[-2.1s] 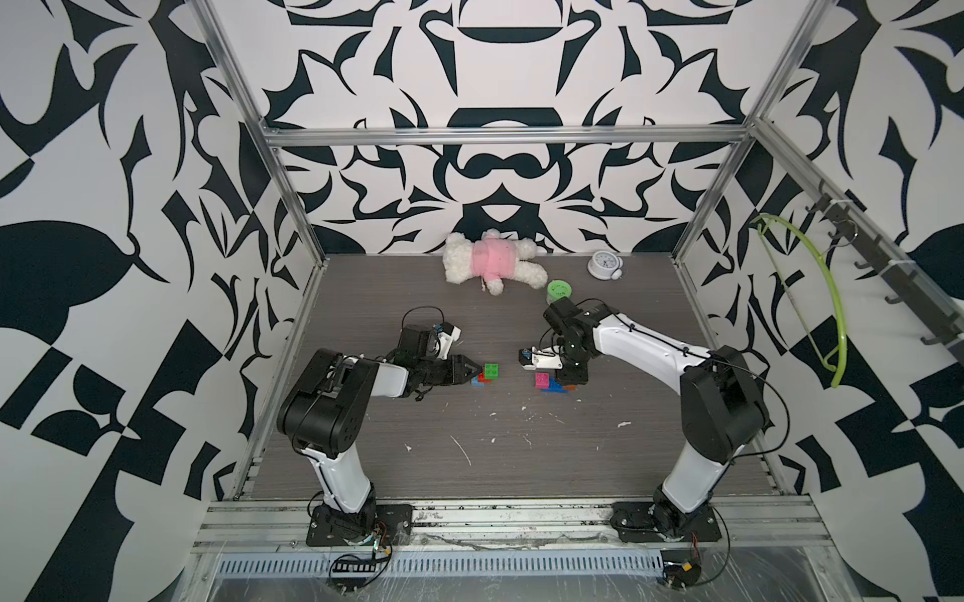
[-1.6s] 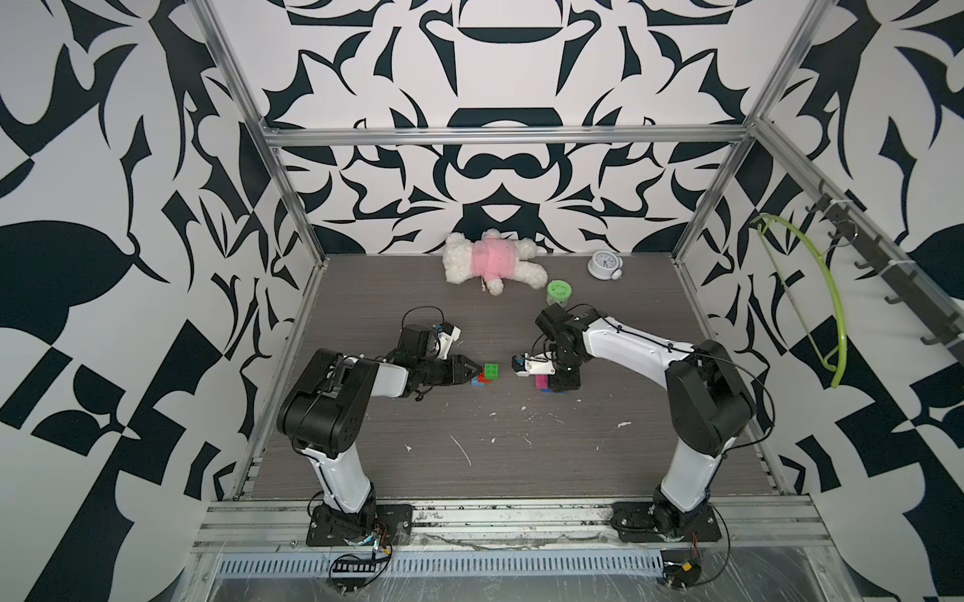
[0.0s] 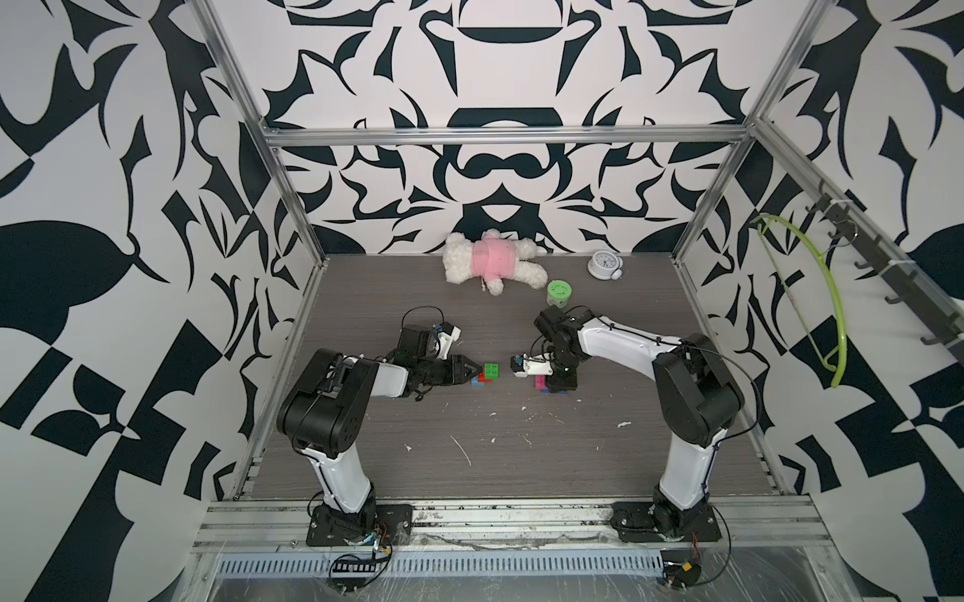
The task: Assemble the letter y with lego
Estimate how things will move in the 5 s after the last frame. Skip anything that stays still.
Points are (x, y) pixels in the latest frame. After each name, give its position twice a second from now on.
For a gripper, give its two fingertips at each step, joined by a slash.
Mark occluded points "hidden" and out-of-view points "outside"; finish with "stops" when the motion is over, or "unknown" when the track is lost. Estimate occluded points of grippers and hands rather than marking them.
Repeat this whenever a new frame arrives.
pink, blue and orange lego piece: (554, 384) (532, 354) (521, 357) (516, 363) stops
right gripper: (554, 391)/(554, 381) (534, 362)/(534, 351) (523, 364)/(523, 354) (518, 370)/(518, 360) (514, 374)/(514, 364) stops

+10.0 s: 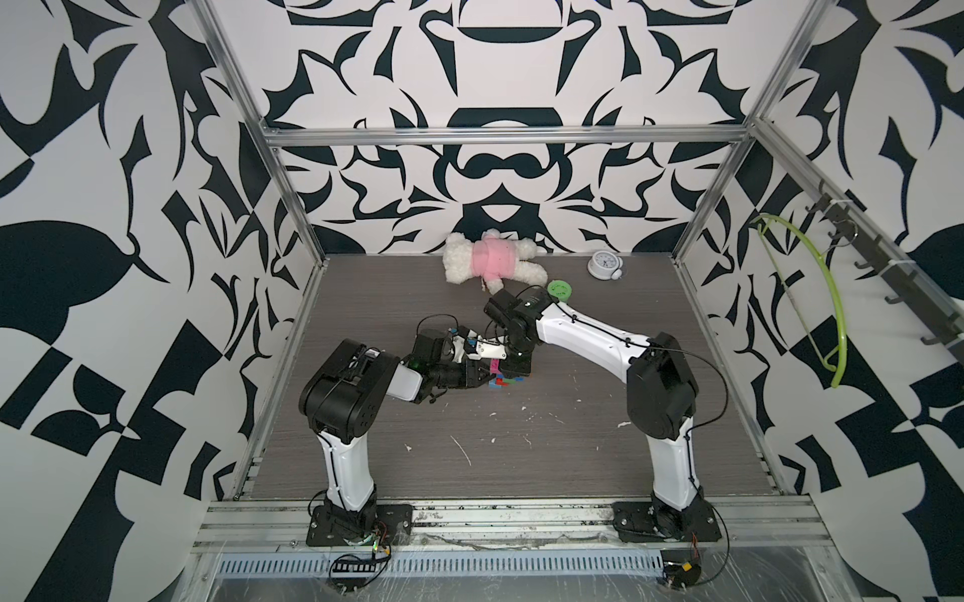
right gripper: (511, 376)/(511, 366) (510, 376)/(510, 366) (509, 376)/(509, 366) (508, 378)/(508, 367) (508, 379)/(508, 368) (510, 373)/(509, 360) (533, 349)/(525, 333) (542, 344)/(531, 330) (527, 361)/(518, 353) (518, 371)/(511, 363) (516, 372)/(510, 365)

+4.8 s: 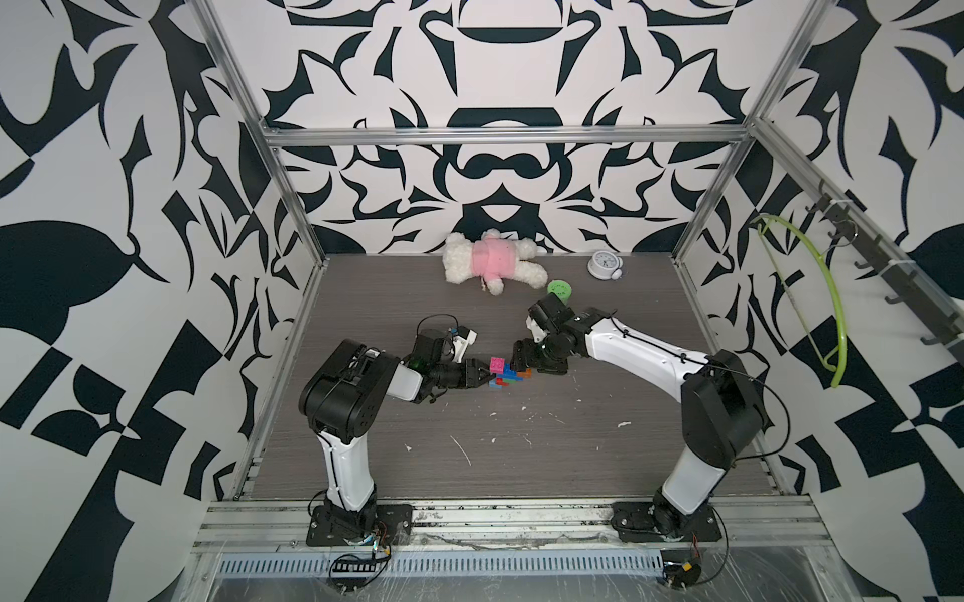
right gripper: (517, 372)/(511, 364) (516, 373)/(510, 365) (515, 374)/(510, 367) (515, 375)/(511, 367) (515, 375)/(511, 366) (525, 358)/(513, 345) (534, 378)/(523, 361) (518, 383)/(516, 368) stops

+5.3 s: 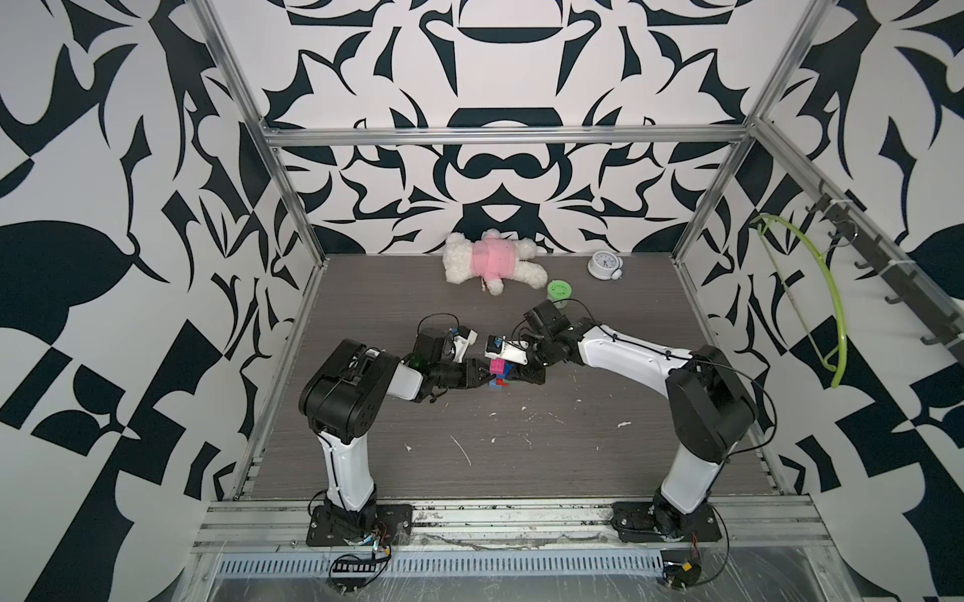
left gripper: (499, 369)/(494, 378) (496, 366)/(494, 378) (493, 366)/(491, 378) (484, 363)/(484, 373) (476, 361)/(476, 369) (468, 358)/(467, 366) stops
right gripper: (508, 379)/(511, 370) (508, 379)/(511, 370) (508, 379)/(511, 370) (508, 378)/(511, 369) (511, 375)/(512, 366) (515, 378)/(511, 370) (514, 381)/(506, 375) (515, 379)/(508, 375) (520, 374)/(510, 369) (525, 370)/(513, 364) (531, 368)/(521, 364)

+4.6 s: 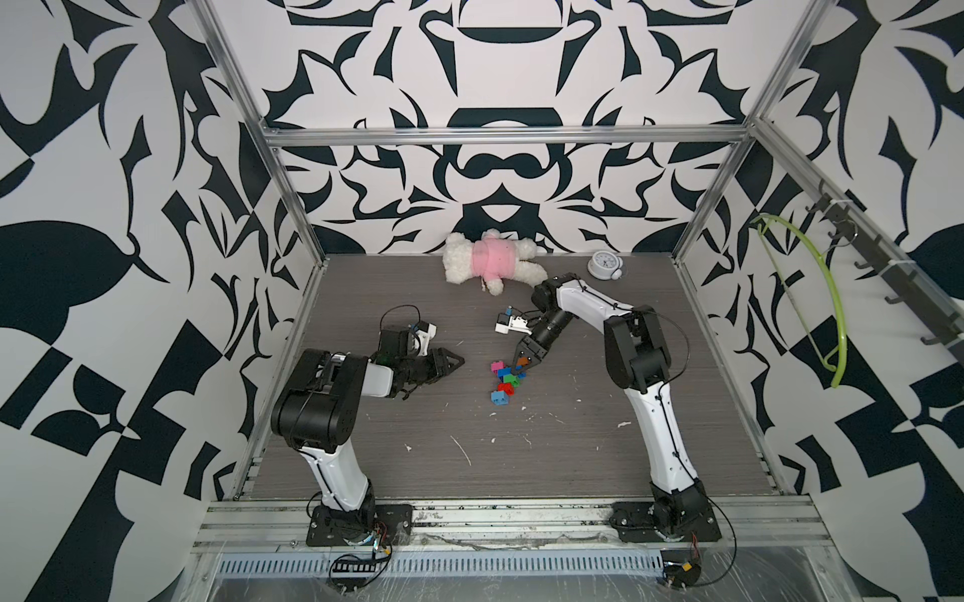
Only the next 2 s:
left gripper: (464, 357)/(462, 364) (462, 358)/(461, 366) (443, 330)/(440, 340) (396, 342)/(398, 366) (399, 345)/(402, 370)
right gripper: (526, 369)/(514, 363) (532, 367)/(523, 364) (560, 346)/(550, 342) (597, 370)/(589, 346) (595, 375)/(592, 349)

